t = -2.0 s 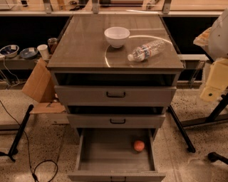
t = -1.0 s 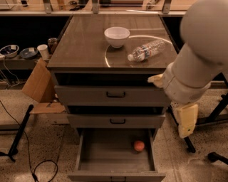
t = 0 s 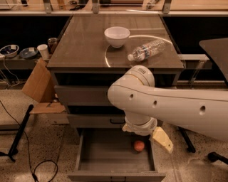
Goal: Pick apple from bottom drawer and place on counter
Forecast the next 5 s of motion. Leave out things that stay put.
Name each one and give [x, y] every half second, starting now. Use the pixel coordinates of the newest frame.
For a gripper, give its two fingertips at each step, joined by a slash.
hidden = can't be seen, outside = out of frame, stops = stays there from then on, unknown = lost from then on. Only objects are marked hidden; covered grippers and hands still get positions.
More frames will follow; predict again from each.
robot gripper with yellow fingers: [123, 129]/[171, 152] [122, 131]/[169, 153] [118, 138]/[165, 155] [113, 144]/[155, 155] [109, 149]/[147, 154] [108, 152]/[141, 154] [108, 152]/[142, 155] [110, 151]/[144, 154] [112, 147]/[145, 152] [108, 143]/[139, 148] [107, 141]/[136, 146]

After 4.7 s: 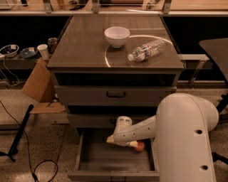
robot gripper with yellow fingers: [107, 141]/[136, 146] [108, 141]/[138, 146] [113, 140]/[141, 146] [118, 140]/[145, 146] [122, 140]/[149, 147] [125, 140]/[151, 147] [125, 141]/[151, 148] [130, 143]/[147, 147] [131, 143]/[144, 147] stops

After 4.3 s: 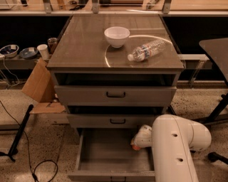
red apple: [137, 145] [137, 145] [136, 145] [138, 145] [144, 145] [148, 145] [156, 143] [166, 140] [174, 136] [178, 130] [183, 125]
robot gripper with yellow fingers: [131, 144]/[143, 146] [130, 144]/[142, 147] [129, 145]/[142, 147] [131, 145]/[144, 147] [136, 145]/[149, 147] [140, 145]/[153, 147] [147, 144]/[160, 145] [156, 142]/[169, 143] [165, 137]/[177, 139] [168, 132]/[181, 134] [171, 126]/[185, 128]

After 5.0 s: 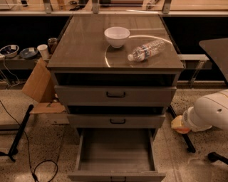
red apple: [183, 125] [182, 123] [181, 122] [179, 115] [176, 97] [175, 83] [176, 72] [173, 63] [169, 56] [166, 52] [167, 53]
robot gripper with yellow fingers: [171, 126]/[185, 128] [170, 126]/[180, 125] [169, 126]/[176, 122] [167, 120]/[172, 115] [162, 102]/[169, 98] [161, 88]/[168, 85] [162, 75]/[171, 74] [160, 66]/[173, 67] [156, 58]/[171, 61] [152, 54]/[170, 58] [154, 54]/[173, 58]

